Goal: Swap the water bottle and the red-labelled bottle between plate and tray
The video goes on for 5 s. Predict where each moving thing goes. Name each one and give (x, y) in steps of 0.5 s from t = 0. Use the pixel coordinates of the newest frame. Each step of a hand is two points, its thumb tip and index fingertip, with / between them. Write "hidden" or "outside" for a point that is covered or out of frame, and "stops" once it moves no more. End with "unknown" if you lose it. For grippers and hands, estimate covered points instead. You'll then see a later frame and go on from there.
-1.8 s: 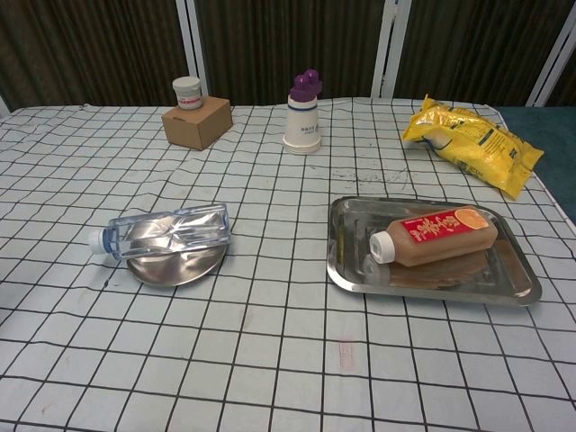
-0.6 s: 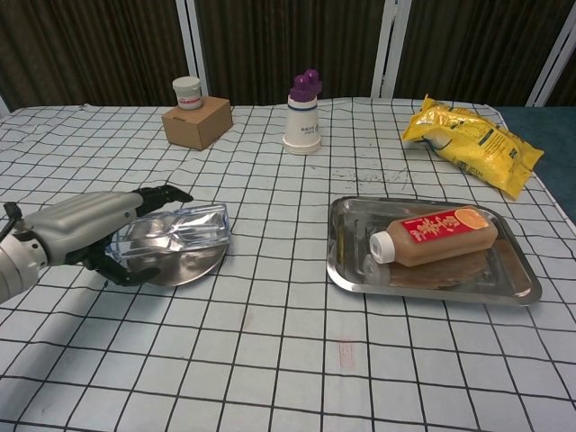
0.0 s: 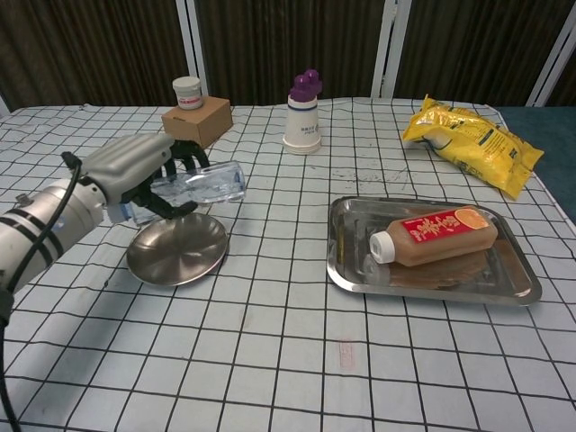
clear water bottle: (180, 193) (245, 170) (260, 180) (265, 187) stops
red-labelled juice bottle: (436, 236) (436, 236) (436, 236) (436, 236) (436, 236) (432, 233) (423, 215) (358, 225) (297, 333) (284, 319) (284, 319)
left robot hand: (197, 204)/(208, 167) (257, 182)/(267, 149) (264, 188)/(281, 138) (152, 211)/(182, 141) outside outside outside outside outside outside outside
right robot hand: outside outside outside outside (496, 254)/(443, 166) (448, 254)/(415, 190) (403, 234)/(391, 188) (335, 249)/(317, 187) (280, 367)/(248, 304) (301, 292)/(248, 195) (288, 220)/(259, 146)

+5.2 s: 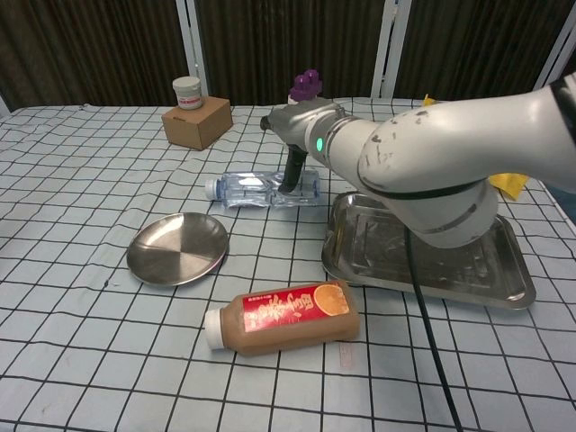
clear water bottle: (265, 189) (265, 202) (263, 159) (388, 146) (475, 202) (444, 227) stops
red-labelled juice bottle: (284, 319) (284, 319) (284, 319) (284, 319) (284, 319) (284, 319) (284, 319) (284, 319) (285, 316) (262, 288) (203, 226)
left robot hand: outside outside outside outside outside outside (27, 286)/(58, 185) (163, 388)/(229, 293) (251, 368)/(306, 289) (248, 321)/(290, 256) (192, 252)/(222, 200)
right robot hand: (283, 191)/(263, 126) (256, 219)/(254, 181) (249, 175)/(252, 136) (366, 164)/(367, 121) (455, 221)/(445, 174) (457, 251)/(419, 178) (520, 235)/(469, 142) outside outside outside outside

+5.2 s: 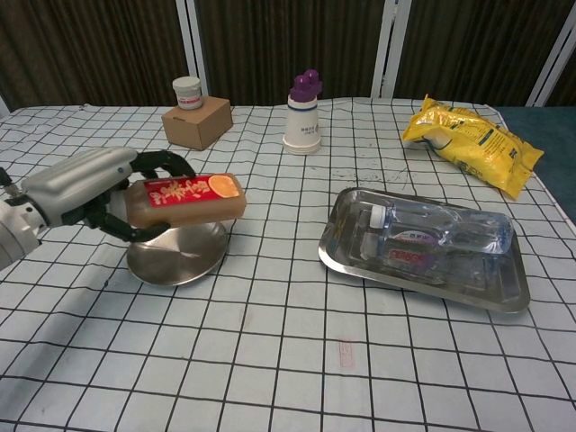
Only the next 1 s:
red-labelled juice bottle: (179, 202) (158, 234) (159, 240)
left robot hand: (169, 225)/(194, 177) (147, 253)/(174, 192) (109, 240)/(139, 161)

